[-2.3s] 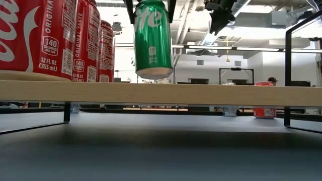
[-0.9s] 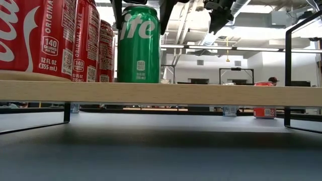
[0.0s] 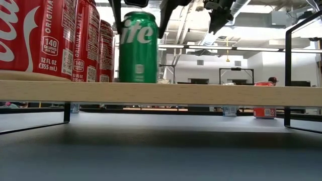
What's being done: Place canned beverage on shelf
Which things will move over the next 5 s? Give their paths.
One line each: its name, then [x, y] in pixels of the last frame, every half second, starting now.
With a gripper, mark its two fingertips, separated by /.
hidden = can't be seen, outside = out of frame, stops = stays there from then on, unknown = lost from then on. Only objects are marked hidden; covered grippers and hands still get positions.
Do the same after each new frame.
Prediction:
green Sprite can: [138, 49] [142, 48] [145, 49] [144, 49] [144, 47] [155, 46] [190, 43] [153, 44] [146, 47] [144, 48] [141, 49]
left gripper: [120, 34]/[160, 38] [122, 33]/[165, 37] [124, 35]/[166, 38] [123, 35]/[165, 37] [122, 33]/[166, 35] [133, 34]/[176, 31] [163, 34]/[205, 20] [130, 29]/[174, 31] [125, 31]/[167, 36] [123, 32]/[164, 37] [122, 35]/[163, 39]

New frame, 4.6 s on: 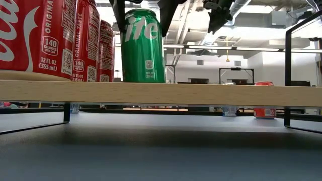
green Sprite can: [143, 48] [141, 49] [139, 50] [138, 50] [138, 50] stops
left gripper: [122, 32]/[164, 37] [121, 35]/[163, 40] [121, 38]/[162, 43] [120, 42]/[162, 45] [118, 43]/[161, 46] [116, 40]/[161, 45] [113, 37]/[161, 43] [147, 32]/[196, 29] [180, 22]/[231, 6] outside outside
right gripper: [209, 33]/[214, 35] [206, 30]/[210, 33] [204, 27]/[207, 31] outside outside outside outside outside outside outside outside

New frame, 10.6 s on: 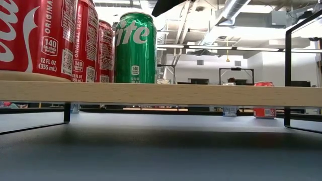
right gripper: [153, 16]/[190, 1] [153, 16]/[190, 1] [153, 16]/[190, 1] outside [140, 18]/[179, 12] [118, 24]/[151, 34] [123, 28]/[148, 36] [128, 33]/[144, 38] [136, 32]/[140, 36] [144, 31]/[136, 35] [148, 33]/[132, 34]

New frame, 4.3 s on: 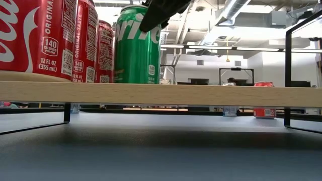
green Sprite can: [137, 46] [137, 46] [136, 47] [138, 47] [140, 46] [141, 46] [146, 49] [145, 50] [142, 49] [145, 48] [138, 45]
right gripper: [142, 31]/[138, 35] [146, 32]/[134, 34] [148, 34]/[130, 35] [154, 37]/[129, 34] [161, 39]/[131, 33] [163, 39]/[132, 33] [165, 43]/[136, 35] [164, 43]/[135, 35] [160, 43]/[133, 35] [165, 42]/[137, 34] [157, 39]/[129, 31]

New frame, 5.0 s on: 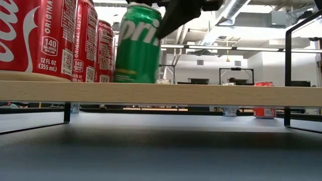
green Sprite can: [138, 45] [144, 46] [149, 47] [144, 49] [142, 50] [141, 50] [141, 50] [137, 50] [134, 51] stops
right gripper: [157, 39]/[129, 31] [162, 38]/[135, 32] [166, 38]/[140, 33] [159, 29]/[139, 24] [172, 27]/[164, 6] [185, 33]/[210, 22] [176, 43]/[214, 38] [163, 38]/[205, 39] [159, 36]/[201, 38] [162, 26]/[204, 31] [157, 32]/[198, 34]

